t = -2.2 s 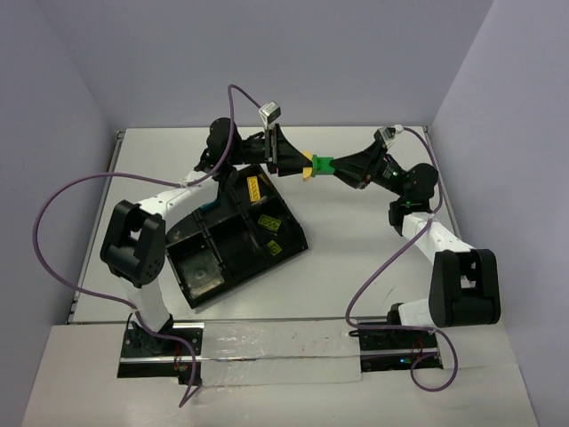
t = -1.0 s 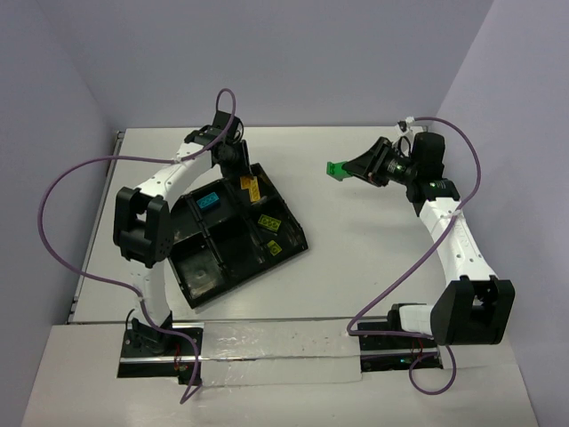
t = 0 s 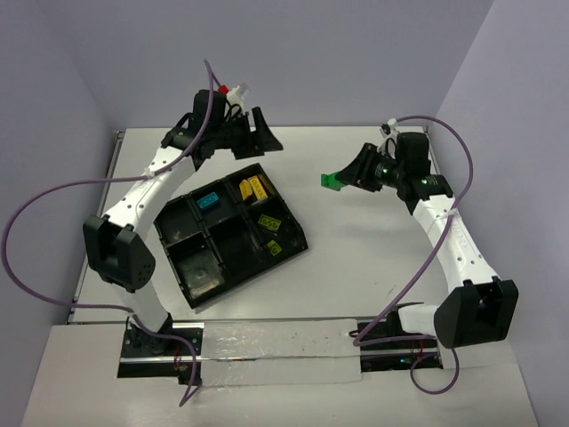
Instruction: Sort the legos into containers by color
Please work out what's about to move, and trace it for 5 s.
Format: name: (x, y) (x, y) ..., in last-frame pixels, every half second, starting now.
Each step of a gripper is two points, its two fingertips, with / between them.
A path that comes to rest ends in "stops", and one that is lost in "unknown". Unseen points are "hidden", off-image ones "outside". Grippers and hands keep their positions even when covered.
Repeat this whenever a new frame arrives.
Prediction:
green rectangular lego plate: (329, 183) (320, 181) (320, 181) (318, 179) (313, 174) (297, 178) (252, 209) (242, 242) (237, 259) stops
green square lego brick: (333, 181) (324, 179) (323, 179) (324, 176) (333, 165) (340, 164) (340, 165) (338, 166) (330, 170) (319, 181) (311, 191)
green square lego brick: (340, 179) (331, 176) (331, 176) (331, 173) (340, 164) (347, 163) (347, 164) (345, 165) (337, 169) (326, 178) (318, 187)
robot's left gripper: (265, 153)/(282, 148) (305, 177)/(317, 173) (313, 182)/(321, 180) (315, 180)/(316, 180) (310, 176)/(310, 176) (294, 179)/(295, 179) (249, 214)/(250, 214) (225, 238)/(240, 238) (239, 199)/(258, 199) (265, 194)/(283, 203) (286, 186)/(301, 204)
robot's right gripper: (337, 176)/(344, 179) (327, 174)/(334, 176) (323, 174)/(331, 176) (324, 172)/(332, 175) (336, 161)/(344, 164) (343, 160)/(352, 163) (343, 161)/(352, 164) (342, 161)/(351, 165) (332, 166)/(340, 169) (320, 175)/(326, 179) (315, 184)/(320, 188)

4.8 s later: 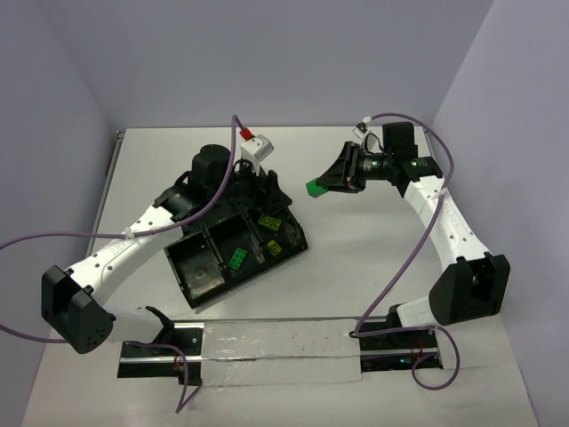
green square lego brick: (314, 189) (308, 194) (306, 195) (304, 196) (303, 195) (284, 206) hidden (228, 245) (226, 241) (224, 238) (222, 238)
green square lego brick: (321, 185) (315, 189) (313, 190) (310, 191) (310, 190) (318, 184) (300, 194) (276, 211) (261, 222) (236, 239) (227, 248)
robot's left gripper: (275, 186)/(292, 200) (291, 190)/(305, 208) (295, 189)/(308, 208) (300, 194)/(305, 202) (300, 193)/(305, 201) (288, 201)/(295, 209) (244, 234)/(253, 237) (228, 240)/(240, 239) (193, 223)/(216, 215) (178, 202)/(201, 192) (174, 180)/(199, 170)
robot's right gripper: (317, 182)/(322, 186) (310, 187)/(316, 191) (305, 190)/(310, 195) (304, 190)/(309, 194) (306, 188)/(311, 192) (321, 177)/(325, 183) (297, 183)/(304, 186) (269, 216)/(277, 216) (256, 227)/(265, 225) (228, 231)/(245, 226) (254, 198)/(280, 193)

